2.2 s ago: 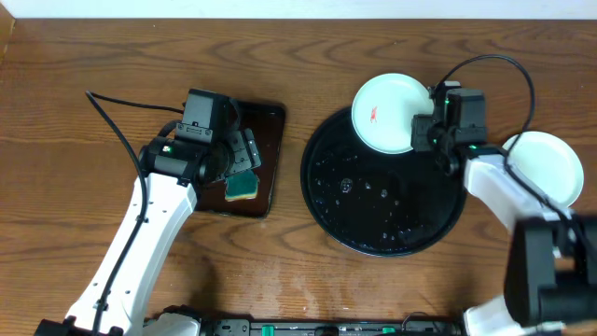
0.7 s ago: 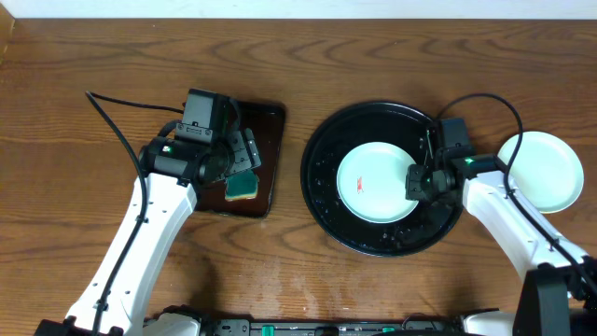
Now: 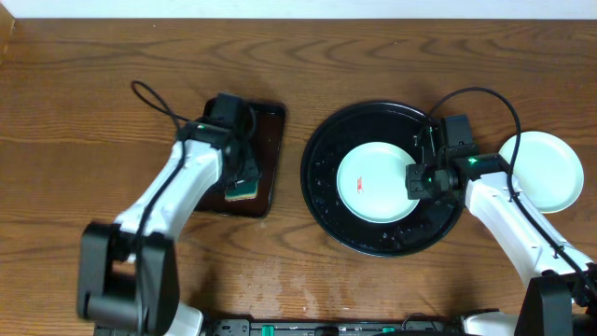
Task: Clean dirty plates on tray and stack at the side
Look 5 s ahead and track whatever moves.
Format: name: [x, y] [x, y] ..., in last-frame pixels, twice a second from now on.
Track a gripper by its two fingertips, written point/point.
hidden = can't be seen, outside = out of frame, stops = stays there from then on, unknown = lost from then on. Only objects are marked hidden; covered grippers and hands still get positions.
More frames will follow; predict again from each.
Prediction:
pale green plate with red stain: [378, 182] [378, 182] [378, 182] [378, 182] [378, 182] [378, 182] [378, 182] [376, 181] [370, 182] stops
green and yellow sponge: [241, 175] [243, 177] [243, 178] [242, 180] [242, 180] [240, 181] [270, 168] [328, 166] [358, 181] stops
robot's left gripper: [222, 180]/[249, 173] [240, 190]/[249, 187] [224, 168]/[243, 162] [224, 179]/[238, 176] [236, 182]/[243, 180] [236, 185]/[238, 185] [261, 162]/[263, 161] [328, 156]/[330, 156] [367, 187]/[369, 187] [322, 178]/[324, 178] [360, 174]/[361, 174]
robot's right gripper: [408, 183]/[428, 182] [408, 183]/[428, 182] [408, 183]/[428, 182] [408, 185]/[428, 184] [408, 185]/[428, 185] [409, 185]/[428, 185] [416, 178]/[433, 179] [416, 180]/[416, 180] [408, 184]/[408, 184] [405, 187]/[405, 187] [405, 187]/[405, 187]

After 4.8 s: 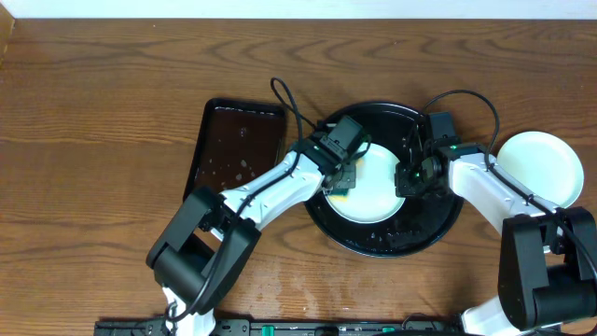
pale green plate with red stain: [366, 183] [366, 183] [365, 183] [362, 182] [361, 182] [361, 182] [361, 182] [364, 181] [378, 174] [390, 170] [395, 175]
green and yellow sponge: [341, 175] [371, 185] [349, 191] [356, 181] [368, 182] [353, 186] [303, 163] [239, 164] [235, 170] [232, 175] [232, 175]
robot's left gripper: [335, 172]/[336, 172] [374, 183]/[376, 183] [339, 188]/[341, 188] [332, 168]/[334, 168] [381, 190]/[383, 190] [338, 183]/[339, 183] [294, 150]/[296, 150] [227, 168]/[234, 167] [209, 159]/[245, 152] [201, 160]/[243, 151] [201, 160]/[243, 151]
robot's right gripper: [405, 188]/[405, 188] [405, 187]/[405, 187] [405, 187]/[405, 187] [402, 189]/[402, 189] [402, 188]/[402, 188] [402, 188]/[402, 188] [402, 188]/[402, 188] [402, 188]/[402, 188] [404, 187]/[404, 187] [445, 165]/[445, 165] [455, 166]/[455, 166]

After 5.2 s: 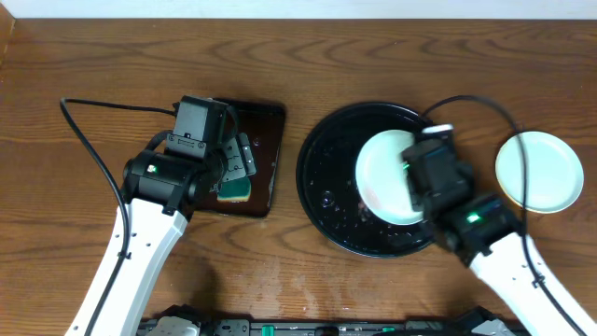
pale green plate with red stain: [396, 177] [384, 171] [382, 166] [381, 165] [380, 165] [413, 161] [498, 152] [537, 160] [541, 168] stops
robot's right gripper: [440, 169]/[440, 169] [417, 166]/[417, 166] [412, 165]/[412, 165] [411, 163]/[411, 163] [407, 157]/[407, 157] [425, 161]/[425, 161] [528, 170]/[528, 170] [595, 203]/[595, 203] [533, 134]/[549, 150] [402, 184]/[443, 163] [406, 210]/[453, 179]

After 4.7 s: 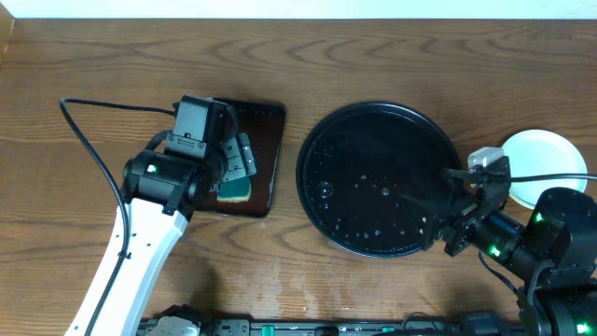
robot's left gripper: [201, 160]/[243, 151] [201, 160]/[243, 151] [201, 160]/[243, 151] [201, 160]/[243, 151] [201, 160]/[243, 151] [152, 161]/[196, 148] [154, 191]/[196, 186] [170, 188]/[208, 184] [173, 193]/[211, 188] stops
robot's right gripper: [400, 196]/[441, 174] [412, 215]/[462, 188] [405, 210]/[453, 190] stops

